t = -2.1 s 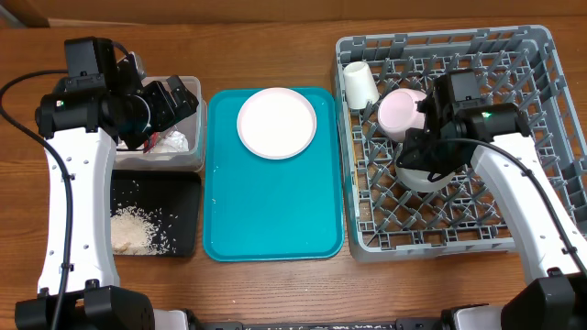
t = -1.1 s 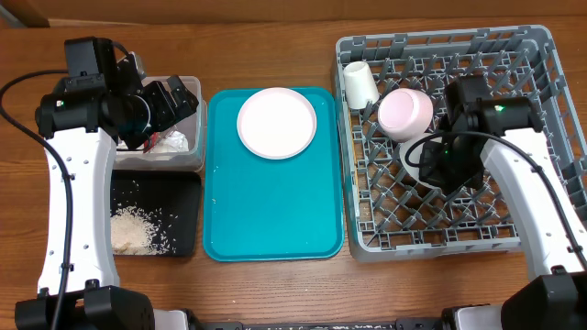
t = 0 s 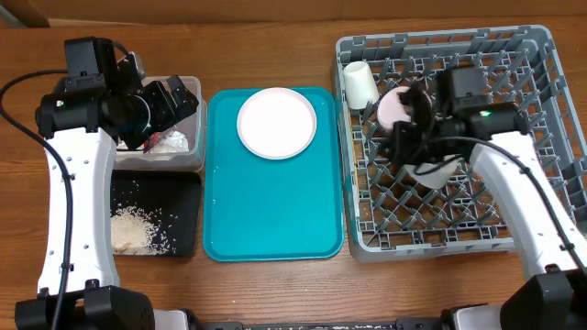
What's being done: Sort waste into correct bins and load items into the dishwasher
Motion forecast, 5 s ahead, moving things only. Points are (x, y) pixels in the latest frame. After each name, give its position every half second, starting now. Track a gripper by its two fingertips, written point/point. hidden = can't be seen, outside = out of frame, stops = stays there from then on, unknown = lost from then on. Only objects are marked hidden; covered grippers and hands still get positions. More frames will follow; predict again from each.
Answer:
pink plate: (276, 123) (276, 123) (276, 123) (280, 125) (307, 128) (358, 127) (391, 128) (397, 132) (392, 142) (389, 145) (389, 146)
robot's right gripper: (378, 151)/(378, 151) (269, 156)/(291, 143) (241, 146)/(260, 132) (250, 158)/(263, 147) (262, 152)/(262, 152) (267, 121)/(267, 121) (404, 99)/(404, 99) (402, 109)/(402, 109) (393, 115)/(393, 115) (389, 120)/(389, 120) (387, 115)/(387, 115)

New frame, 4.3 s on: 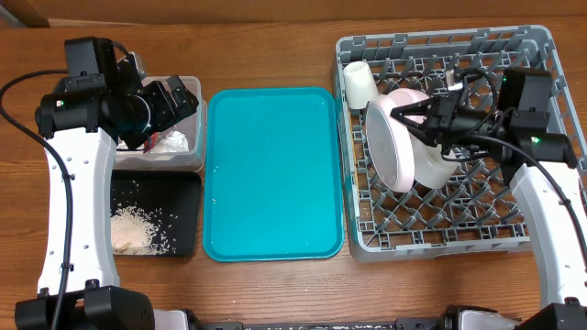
pink plate: (390, 144) (389, 146) (390, 148) (388, 155) (386, 163) stops
robot's right gripper: (392, 114)/(392, 114) (385, 115)/(385, 115) (389, 115)/(390, 117) (385, 113)/(395, 125) (447, 82)/(493, 101) (464, 83)/(514, 102) (464, 83)/(514, 102) (531, 72)/outside (538, 171)/outside (466, 172)/(503, 179) (435, 184)/(482, 185)

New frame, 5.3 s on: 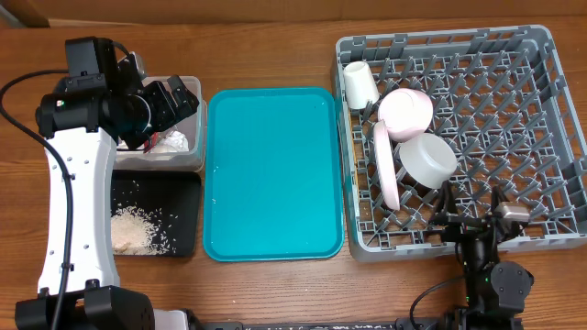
robot's left gripper: (159, 125)/(197, 100) (159, 125)/(197, 100) (159, 130)/(198, 105) (138, 130)/(185, 108) (133, 180)/(183, 165) (140, 181)/(188, 178) (160, 196)/(204, 190) stops

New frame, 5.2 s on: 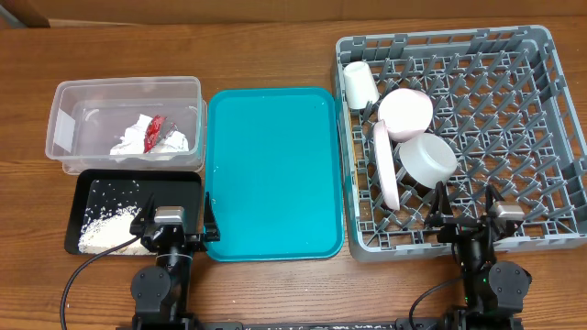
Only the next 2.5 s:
robot's right gripper: (440, 183)/(488, 185) (428, 187)/(479, 181) stops

